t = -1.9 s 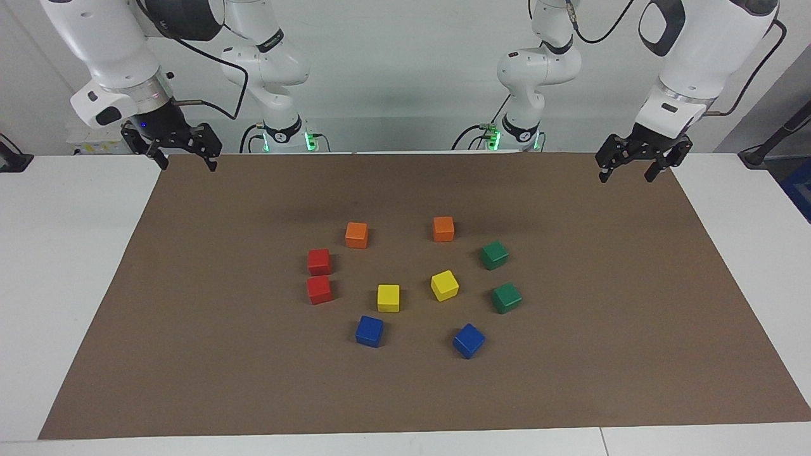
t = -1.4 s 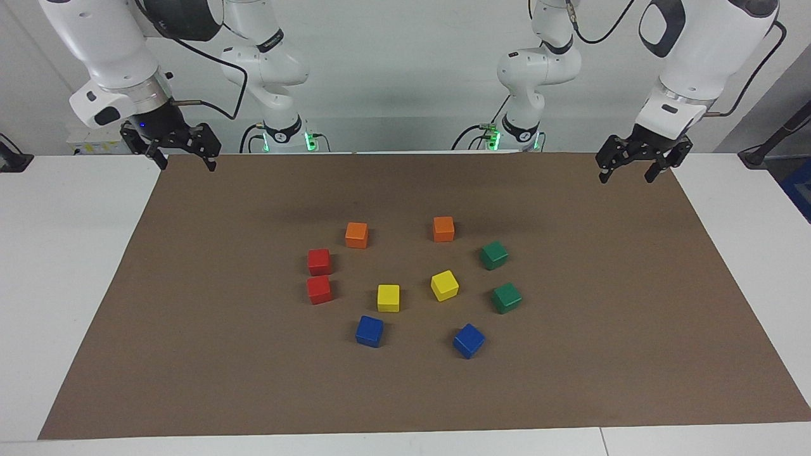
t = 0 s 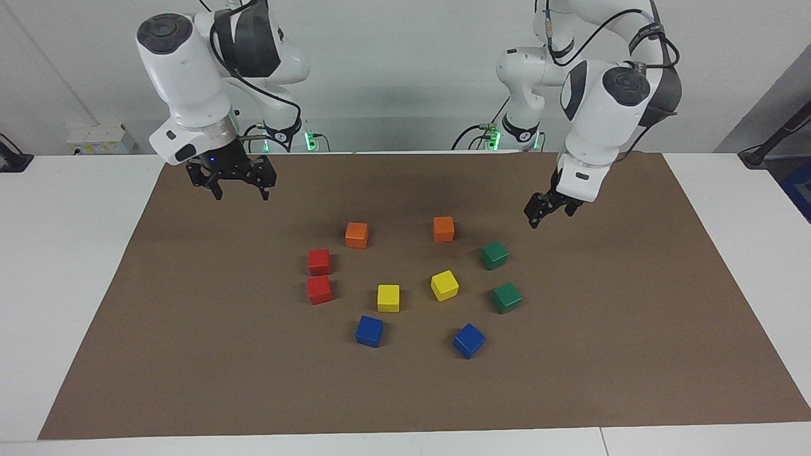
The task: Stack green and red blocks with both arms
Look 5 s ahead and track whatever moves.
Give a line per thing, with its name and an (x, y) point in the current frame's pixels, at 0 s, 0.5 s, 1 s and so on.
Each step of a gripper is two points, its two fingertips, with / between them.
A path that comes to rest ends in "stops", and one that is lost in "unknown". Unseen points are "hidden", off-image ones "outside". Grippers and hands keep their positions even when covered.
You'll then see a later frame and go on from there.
red block: (319, 262) (319, 262) (319, 262) (319, 262) (319, 262) (319, 262) (319, 262) (319, 262) (319, 262) (314, 262) (263, 267)
green block: (494, 255) (494, 255) (494, 255) (494, 255) (494, 255) (494, 255) (495, 256) (517, 253) (563, 251) (599, 259) (608, 267)
robot's left gripper: (537, 224)/(569, 213) (506, 246)/(535, 233) (496, 255)/(524, 242) (489, 259)/(517, 247) (481, 260)/(509, 250) (481, 262)/(510, 252) (482, 263)/(508, 253) (498, 259)/(516, 252) (548, 254)/(568, 251) (592, 261)/(613, 260) (597, 271)/(618, 270)
robot's right gripper: (219, 196)/(262, 196) (252, 227)/(293, 225) (275, 247)/(314, 246) (284, 253)/(321, 252) (295, 256)/(330, 257) (298, 260)/(333, 260) (299, 261)/(333, 261) (300, 262)/(334, 262) (304, 264)/(335, 264) (308, 263)/(328, 263) (242, 269)/(264, 269)

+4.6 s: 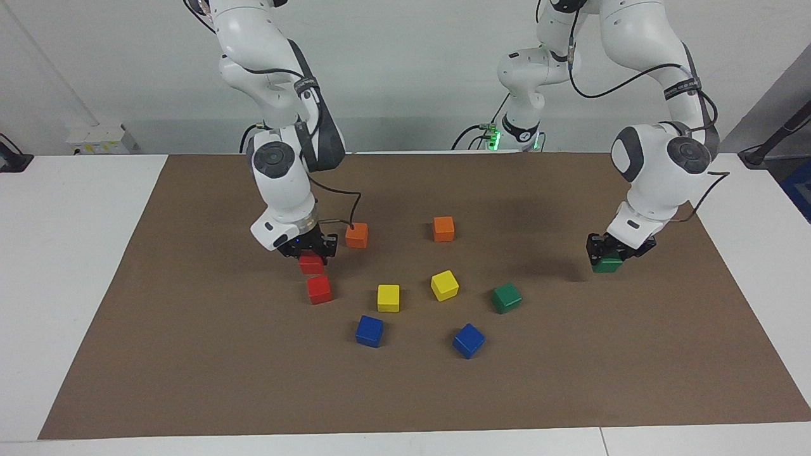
red block: (312, 262) (251, 269) (213, 272) (216, 273) (221, 274) stops
robot's left gripper: (596, 263)/(617, 262) (599, 271)/(620, 271) (600, 273)/(620, 272) (599, 272)/(618, 272) (596, 273)/(615, 272) (593, 274)/(622, 273) (600, 279)/(634, 277) (551, 289)/(584, 281) (497, 312)/(530, 298) (501, 310)/(533, 298) (496, 306)/(528, 294)
robot's right gripper: (303, 263)/(324, 263) (225, 270)/(247, 270) (195, 272)/(218, 270) (210, 275)/(231, 272) (213, 275)/(234, 272) (214, 275)/(235, 272) (214, 274)/(235, 271) (215, 274)/(236, 271) (209, 273)/(238, 269) (194, 271)/(232, 266) (203, 269)/(245, 262)

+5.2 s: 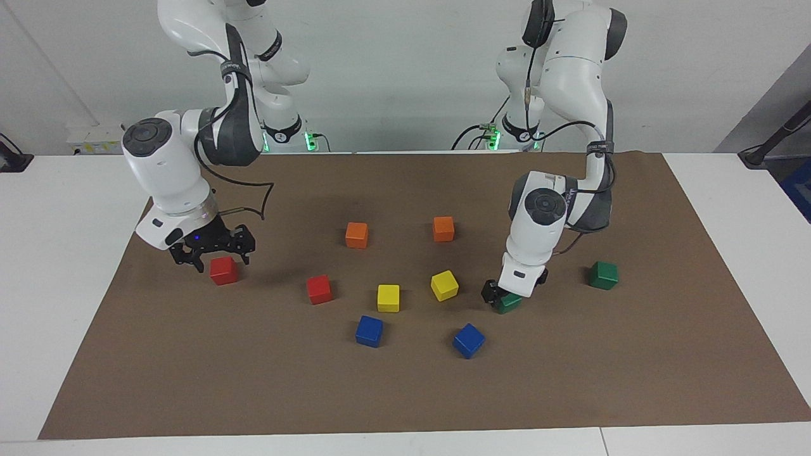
red block: (319, 290) (319, 290) (319, 290) (319, 290) (319, 290) (321, 291) (316, 292) (262, 287) (214, 273) (213, 263) (216, 256)
green block: (507, 298) (507, 298) (507, 298) (507, 299) (537, 283) (590, 275) (623, 270) stops
robot's left gripper: (495, 305)/(526, 293) (493, 307)/(524, 296) (492, 306)/(522, 294) (492, 305)/(517, 295) (522, 288)/(542, 282) (594, 271)/(616, 271) (609, 267)/(631, 271) stops
robot's right gripper: (203, 269)/(245, 262) (245, 273)/(287, 267) (285, 288)/(326, 281) (302, 300)/(340, 293) (302, 298)/(338, 293) (304, 298)/(336, 292) (307, 299)/(329, 296) (215, 288)/(241, 285) (200, 274)/(223, 273) (206, 264)/(229, 262) (207, 261)/(229, 257)

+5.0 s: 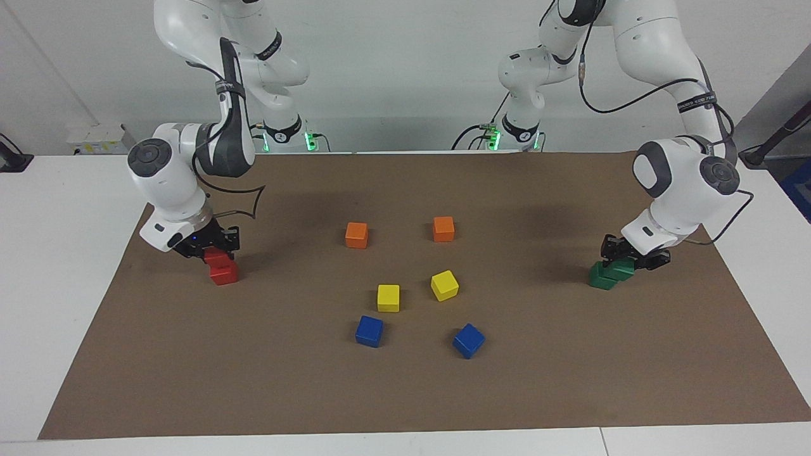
robot's left gripper: (607, 265)/(628, 270) (607, 265)/(628, 271) (605, 265)/(625, 271) (604, 266)/(625, 272) (597, 264)/(630, 273) (599, 264)/(636, 273) (619, 236)/(659, 241) (633, 201)/(674, 204) (619, 190)/(661, 190) stops

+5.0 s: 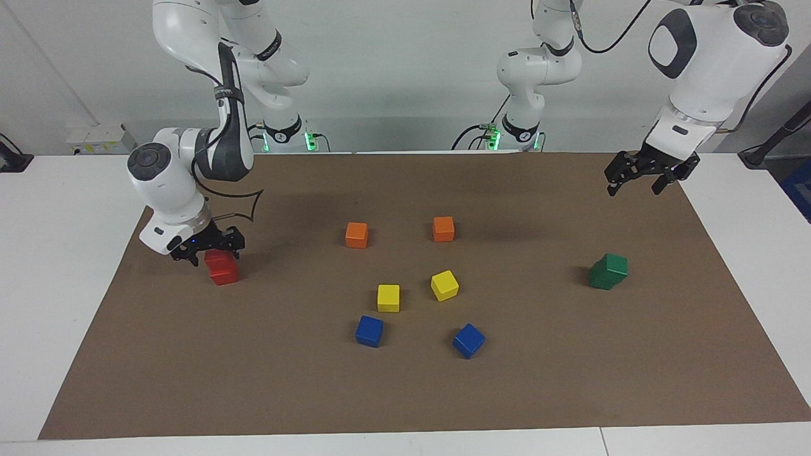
robot's right gripper: (197, 263)/(235, 257) (190, 264)/(229, 258) (183, 269)/(223, 263) (191, 272)/(236, 266) (182, 215)/(229, 210) (171, 197)/(218, 193) (168, 188)/(215, 184) (165, 184)/(212, 180) (162, 179)/(209, 176) (155, 171)/(202, 169) (153, 170)/(199, 168)

